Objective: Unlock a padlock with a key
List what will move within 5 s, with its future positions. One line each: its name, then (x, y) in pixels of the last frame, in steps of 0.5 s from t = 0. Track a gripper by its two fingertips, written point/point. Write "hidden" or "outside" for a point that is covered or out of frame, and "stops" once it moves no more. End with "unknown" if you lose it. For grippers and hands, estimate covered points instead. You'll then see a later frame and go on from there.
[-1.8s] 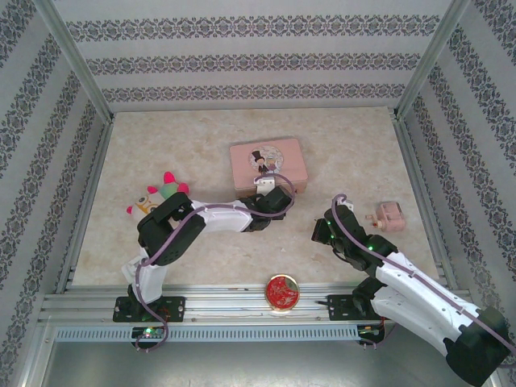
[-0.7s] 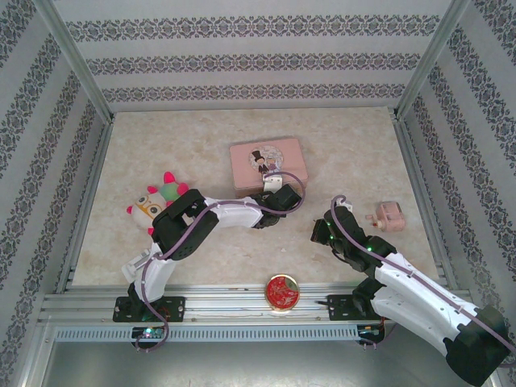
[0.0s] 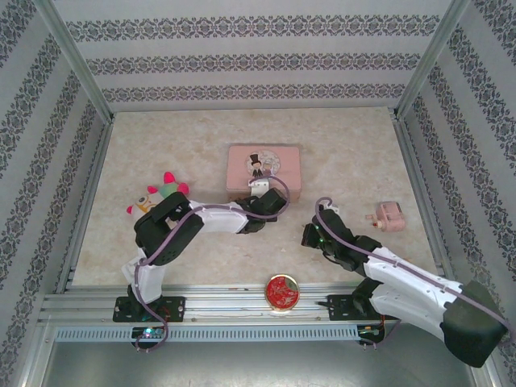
pink tin box: (264, 173) (260, 176) (256, 180) (252, 182) (248, 180) (245, 179) (244, 178) stops
robot's left gripper: (261, 203)/(269, 203) (246, 208)/(254, 208) (250, 213)/(257, 212) (256, 217)/(264, 217) (260, 213)/(267, 211) (262, 212)/(269, 208) (266, 209)/(272, 204) (269, 204)/(274, 199) stops
robot's right gripper: (307, 229)/(307, 229) (293, 229)/(293, 229) (283, 222)/(283, 222) (285, 207)/(285, 207) (288, 212)/(288, 212) (289, 223)/(289, 223) (290, 218)/(290, 218) (287, 219)/(287, 219) (283, 217)/(283, 217) stops

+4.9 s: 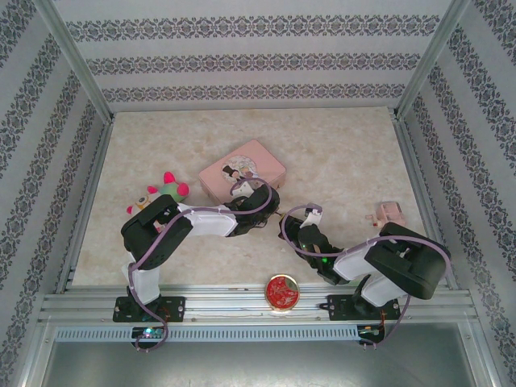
small metal key: (280, 214) (278, 214) (278, 214) (281, 212) (290, 209) (301, 212) (300, 214) (297, 211) (292, 209) (287, 207) (284, 206)
robot's right gripper: (283, 214)/(284, 214) (283, 214)/(283, 214) (279, 213)/(279, 213) (285, 212)/(285, 212) (295, 208)/(295, 208) (305, 212)/(305, 212) (304, 213)/(304, 213) (301, 211)/(301, 211) (296, 207)/(296, 207) (289, 205)/(289, 205) (287, 205)/(287, 205)

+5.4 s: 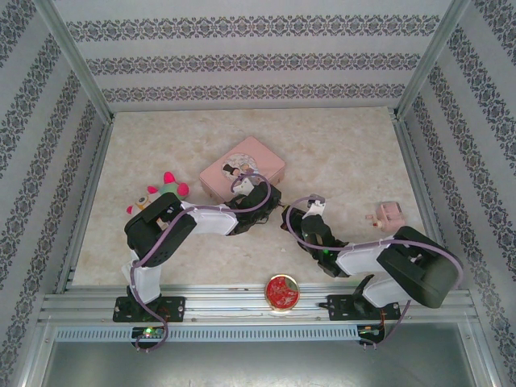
robot's right gripper: (286, 205)/(286, 206) (287, 206)/(288, 206) (287, 207)/(287, 207) (287, 205)/(287, 206) (287, 207)/(287, 207) (286, 206)/(287, 206) (285, 204)/(285, 204) (283, 201)/(283, 201) (274, 205)/(275, 205) (276, 202)/(276, 202) (283, 205)/(283, 205)

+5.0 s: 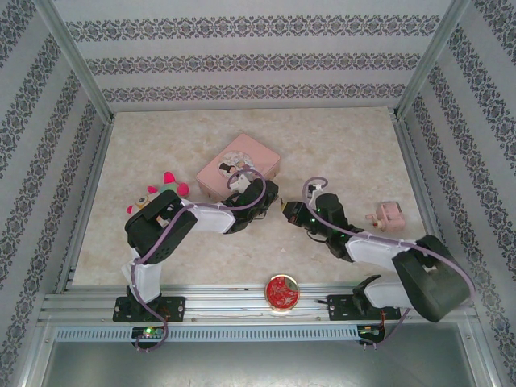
small metal key: (281, 201) (280, 206) (279, 212) (280, 210) stops
robot's right gripper: (283, 205)/(283, 205) (283, 217)/(283, 217) (281, 217)/(281, 217) (282, 212)/(282, 212) (283, 211)/(283, 212) (283, 212)/(283, 212) (281, 212)/(281, 213) (282, 211)/(282, 211) (284, 209)/(284, 209) stops

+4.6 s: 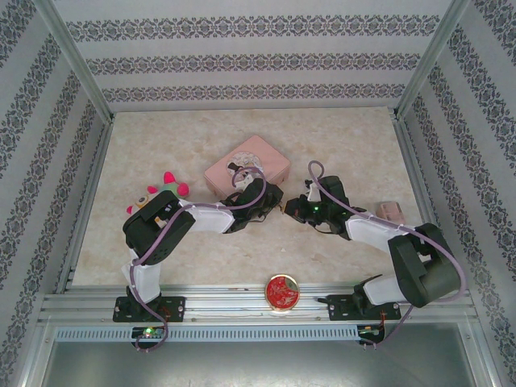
small metal key: (281, 208) (280, 207) (280, 205) (280, 204) (279, 206) (279, 206) (279, 206) (278, 205) (277, 203) (275, 200) (273, 197)
robot's right gripper: (282, 208)/(283, 208) (281, 205)/(281, 206) (280, 204)/(280, 204) (282, 198)/(286, 200) (289, 204)/(295, 207) (285, 209)/(293, 211) (282, 204)/(287, 205) (280, 204)/(283, 205) (279, 202)/(279, 203) (276, 200)/(276, 200) (273, 197)/(273, 197)

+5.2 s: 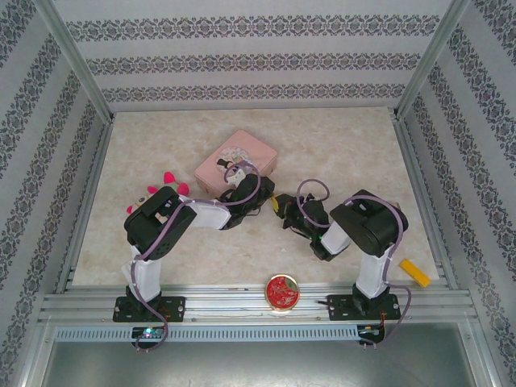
robot's left gripper: (269, 187)/(273, 182) (268, 185)/(272, 180) (274, 191)/(282, 178) (264, 199)/(279, 182) (231, 176)/(255, 165) (228, 176)/(254, 167) (226, 175)/(253, 167) (211, 172)/(239, 164) (195, 183)/(221, 173) (203, 184)/(228, 175) (208, 176)/(228, 171)
robot's right gripper: (273, 196)/(273, 196) (272, 193)/(272, 193) (272, 192)/(272, 192) (272, 190)/(272, 190) (272, 190)/(272, 191) (271, 192)/(271, 193) (285, 192)/(282, 203) (275, 184)/(278, 192) (274, 193)/(288, 192) (264, 199)/(277, 193) (263, 197)/(276, 192)

